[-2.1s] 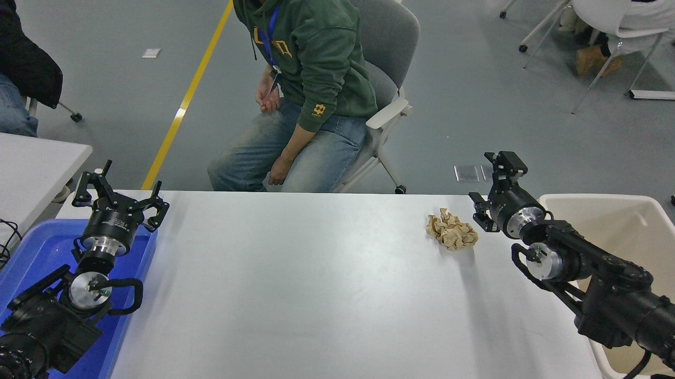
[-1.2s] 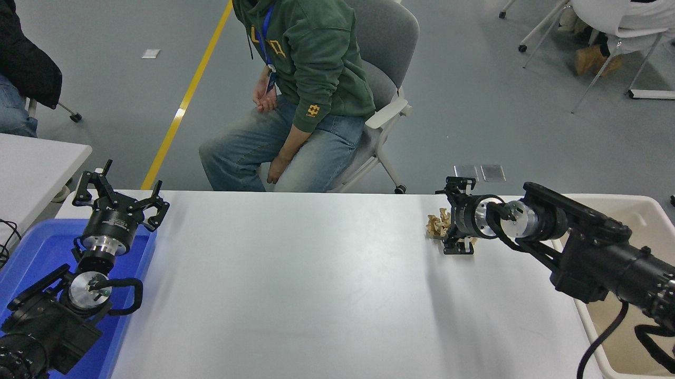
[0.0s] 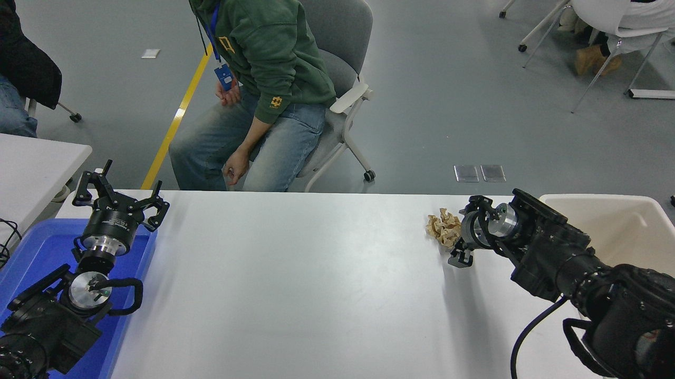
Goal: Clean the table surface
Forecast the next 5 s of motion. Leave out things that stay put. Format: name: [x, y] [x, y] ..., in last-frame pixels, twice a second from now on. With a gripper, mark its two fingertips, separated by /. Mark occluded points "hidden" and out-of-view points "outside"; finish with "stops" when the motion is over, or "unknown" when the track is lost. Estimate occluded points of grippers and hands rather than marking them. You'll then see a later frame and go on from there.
crumpled brown paper ball: [451, 231] [451, 230] [449, 228] [449, 228] [448, 227] [445, 226] [434, 226] [432, 219] [463, 207] [514, 195] [587, 187]
robot's right gripper: [463, 209]/[450, 244] [471, 202]/[456, 237] [462, 203]/[448, 239] [452, 209]/[441, 242] [458, 212]/[449, 237] [455, 224]/[455, 224] [448, 224]/[448, 224] [434, 216]/[434, 216] [467, 206]/[467, 206] [524, 189]/[524, 189] [603, 177]/[603, 177]

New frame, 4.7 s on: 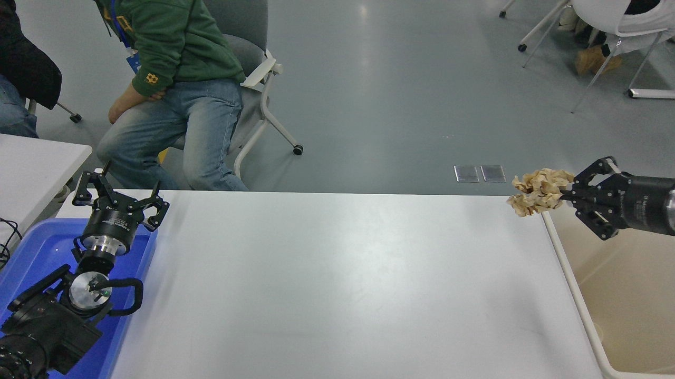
crumpled brown paper ball: [541, 192] [619, 184] [653, 220] [637, 252] [623, 270] [621, 260] [625, 253] hidden hidden hidden hidden
robot's right gripper: [557, 184]/[557, 184] [631, 179]/[631, 179] [670, 215]/[670, 215] [659, 251]/[659, 251] [637, 267]/[637, 267] [627, 255]/[627, 255] [623, 242]/[638, 257] [631, 237]/[655, 260] [631, 237]/[660, 264] [649, 232]/outside [649, 207]/[653, 245]

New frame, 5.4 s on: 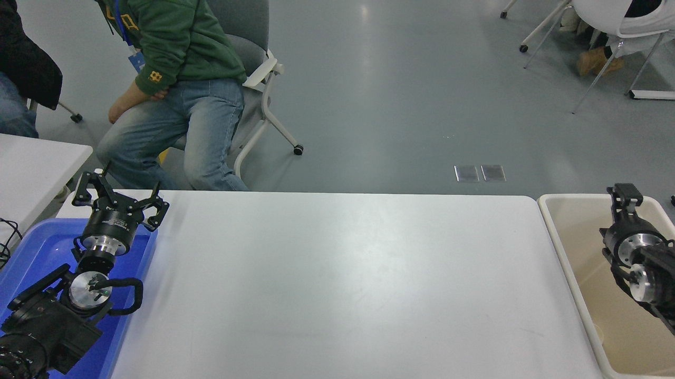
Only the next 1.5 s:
robot's right gripper: [608, 179]/[599, 217] [550, 152]/[529, 188] [507, 134]/[477, 167] [506, 150]/[476, 178]

